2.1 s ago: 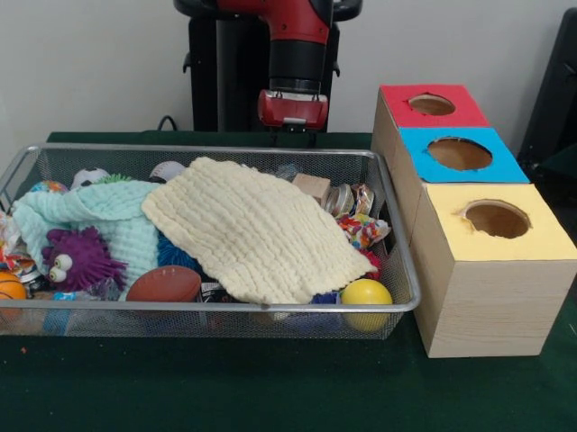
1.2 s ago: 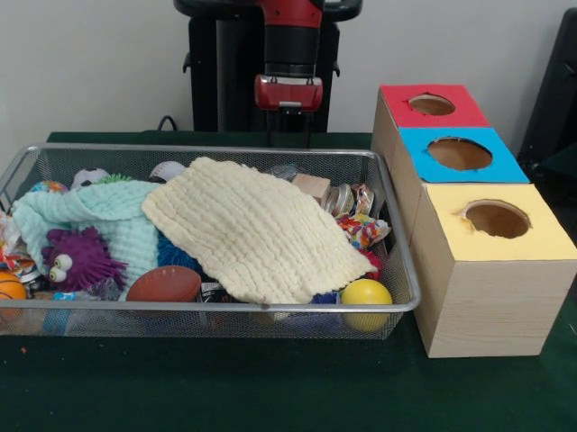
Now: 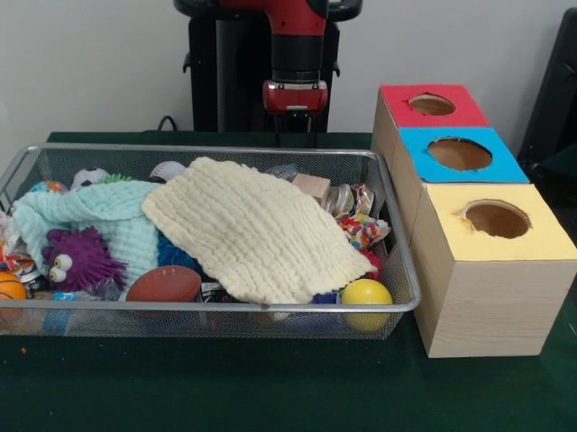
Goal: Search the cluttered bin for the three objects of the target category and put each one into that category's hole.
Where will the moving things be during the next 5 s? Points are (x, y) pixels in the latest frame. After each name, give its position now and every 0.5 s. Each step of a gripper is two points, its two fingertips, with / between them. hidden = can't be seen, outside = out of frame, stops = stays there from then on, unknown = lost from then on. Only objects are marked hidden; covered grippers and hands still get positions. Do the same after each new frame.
gripper: (305, 152)/(282, 153) (307, 154)/(284, 154) (305, 159)/(281, 158) (300, 161)/(276, 159) (300, 160)/(278, 159) (300, 161)/(277, 159) (300, 162)/(277, 160) (300, 162)/(277, 160) (300, 162)/(277, 160) (286, 164)/(286, 164) (283, 164)/(283, 164)

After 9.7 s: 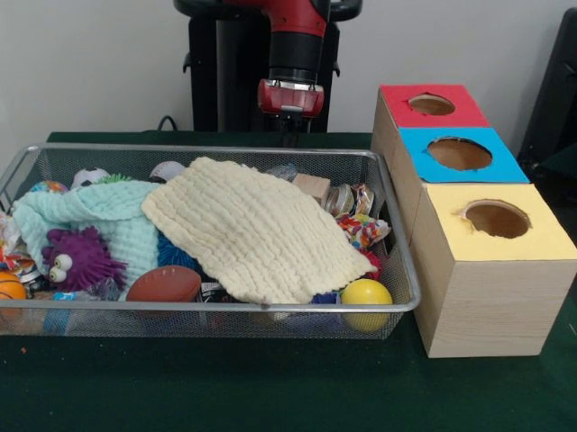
gripper: (285, 156)/(285, 156) (297, 158)/(273, 155) (298, 157)/(275, 155) (298, 158)/(275, 157) (299, 160)/(276, 159) (299, 161)/(276, 159) (304, 163)/(281, 161) (308, 163)/(284, 162) (312, 163)/(288, 160) (312, 164)/(287, 162) (307, 166)/(283, 164)

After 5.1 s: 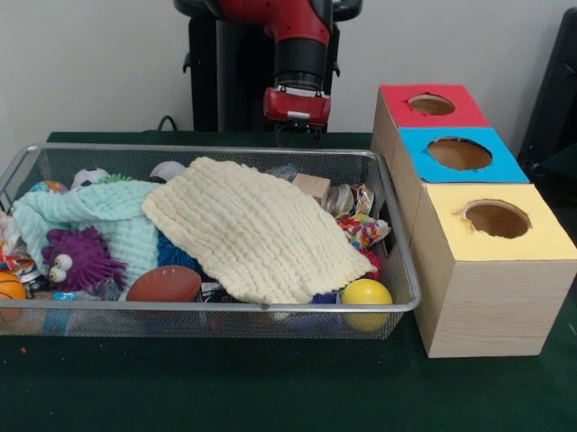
gripper: (304, 167)/(280, 164) (300, 168)/(275, 165) (295, 169)/(270, 165) (291, 170)/(267, 166) (291, 170)/(267, 166) (280, 167)/(280, 167) (280, 167)/(280, 167) (279, 161)/(279, 161) (276, 151)/(276, 151) stops

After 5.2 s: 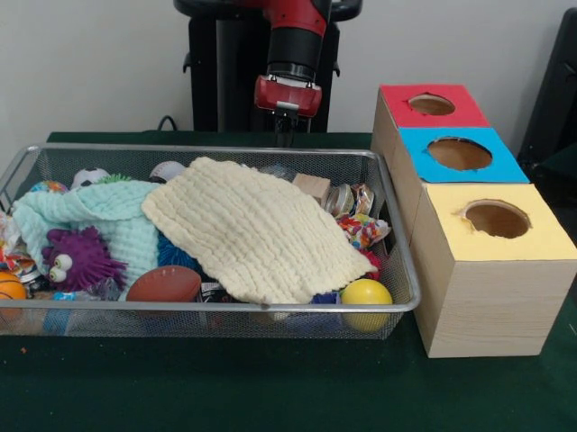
crushed clear plastic bottle: (276, 176) (275, 176) (275, 176) (274, 176) (273, 176) (273, 177) (273, 177) (272, 178) (270, 179) (267, 179) (261, 181)
gripper: (279, 155)/(279, 155) (279, 157)/(279, 157) (291, 161)/(267, 157) (291, 163)/(266, 159) (292, 163)/(268, 159) (293, 166)/(268, 162) (293, 169)/(268, 165) (288, 172)/(263, 167) (278, 177)/(252, 170) (272, 176)/(258, 172) (265, 175)/(265, 175)

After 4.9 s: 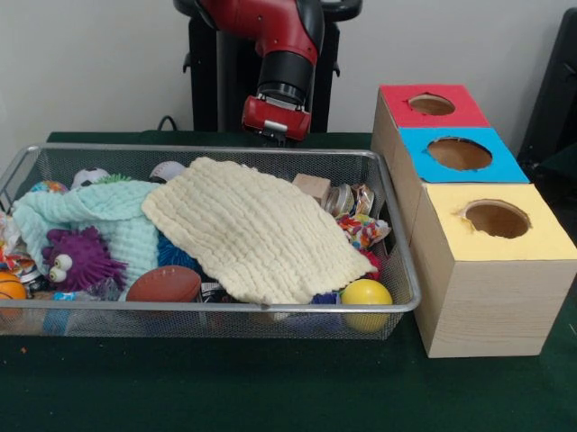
gripper: (265, 175)/(265, 175) (265, 176)/(265, 176) (264, 176)/(264, 176) (269, 156)/(269, 156) (280, 134)/(280, 134) (282, 138)/(282, 138) (281, 146)/(281, 146) (293, 149)/(270, 145) (292, 153)/(269, 148) (291, 159)/(268, 155) (292, 160)/(269, 155)

